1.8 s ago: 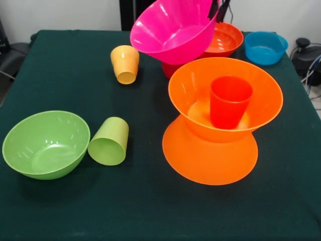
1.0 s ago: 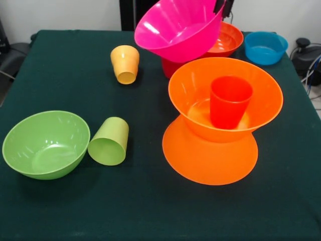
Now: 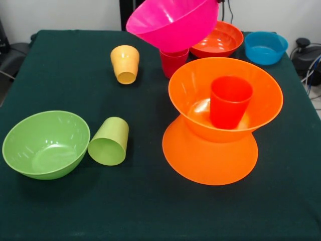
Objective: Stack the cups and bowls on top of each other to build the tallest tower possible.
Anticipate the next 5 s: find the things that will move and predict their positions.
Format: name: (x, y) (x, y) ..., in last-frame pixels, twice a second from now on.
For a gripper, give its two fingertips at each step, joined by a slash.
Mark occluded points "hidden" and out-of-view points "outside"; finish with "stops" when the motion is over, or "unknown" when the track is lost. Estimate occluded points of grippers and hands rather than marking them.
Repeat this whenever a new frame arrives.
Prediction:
large pink bowl: (174, 15) (155, 0) hidden hidden hidden hidden (171, 0) (173, 0) (175, 2) (178, 5) (182, 7)

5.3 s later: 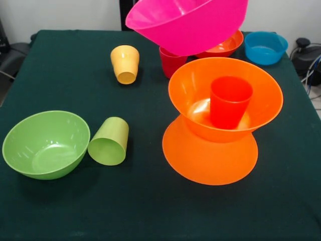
large pink bowl: (189, 11) (193, 19) (195, 20) (197, 21) (200, 25) (203, 31) (204, 36) (205, 41) (207, 43) stops
gripper: outside outside outside outside (264, 4)/(264, 4) (264, 13)/(264, 13) (264, 18)/(264, 18) (266, 23)/(266, 23) (267, 26)/(267, 26) stops

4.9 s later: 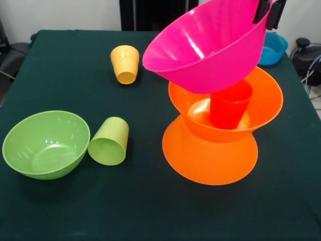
large pink bowl: (209, 45) (206, 39) (196, 29) (185, 29) (177, 25) (180, 21) (179, 21) (169, 20) (169, 18) (172, 17) (172, 20)
gripper: (269, 27)/(269, 27) (265, 25)/(265, 25) (258, 19)/(258, 19) (243, 20)/(243, 20) (239, 21)/(239, 21) (243, 19)/(243, 19) (236, 23)/(236, 23) (226, 24)/(226, 24) (228, 21)/(228, 21) (231, 23)/(231, 23) (226, 30)/(226, 30)

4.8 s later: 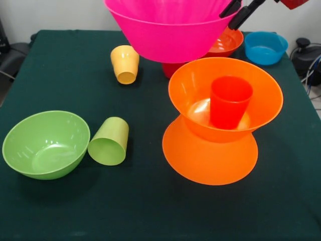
large pink bowl: (174, 19) (168, 22) (166, 22) (165, 22) (166, 22) (170, 24) (173, 26) (181, 24) (187, 28) stops
gripper: (230, 27)/(230, 27) (223, 31)/(223, 31) (221, 33)/(221, 33) (221, 31)/(221, 31) (221, 33)/(221, 33) (227, 34)/(227, 34) (229, 35)/(229, 35) (237, 33)/(237, 33) (241, 38)/(241, 38) stops

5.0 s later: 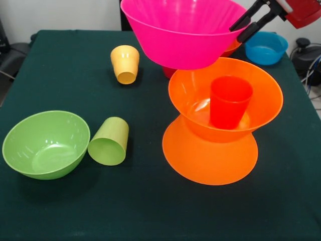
large pink bowl: (186, 29) (188, 29) (190, 32) (198, 41) (207, 50) (214, 55) (215, 55) (216, 55) (216, 54) (216, 55) (225, 62)
gripper: (239, 39)/(239, 39) (242, 39)/(242, 39) (241, 40)/(241, 40) (245, 49)/(245, 49) (260, 61)/(260, 61) (267, 64)/(267, 64) (268, 64)/(268, 64) (270, 63)/(270, 63) (269, 62)/(269, 62) (269, 63)/(269, 63) (281, 69)/(281, 69)

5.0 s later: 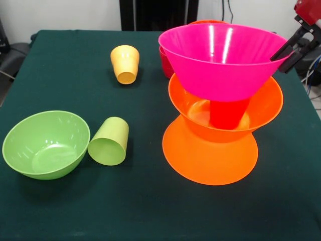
large pink bowl: (225, 62) (228, 64) (228, 65) (226, 64) (226, 65) (225, 65) (225, 65) (224, 64) (223, 67) (213, 67) (208, 68)
translucent red-orange cup: (231, 102) (231, 102) (231, 102) (231, 102) (231, 102) (231, 102) (231, 102) (231, 102) (230, 102) (225, 102) (222, 102)
gripper: (279, 67)/(279, 67) (287, 72)/(287, 72) (286, 71)/(286, 71) (283, 72)/(283, 72) (281, 72)/(281, 72) (281, 74)/(281, 74) (280, 73)/(280, 73) (279, 72)/(279, 72) (279, 72)/(278, 71) (289, 78)/(269, 59) (289, 78)/(269, 59)

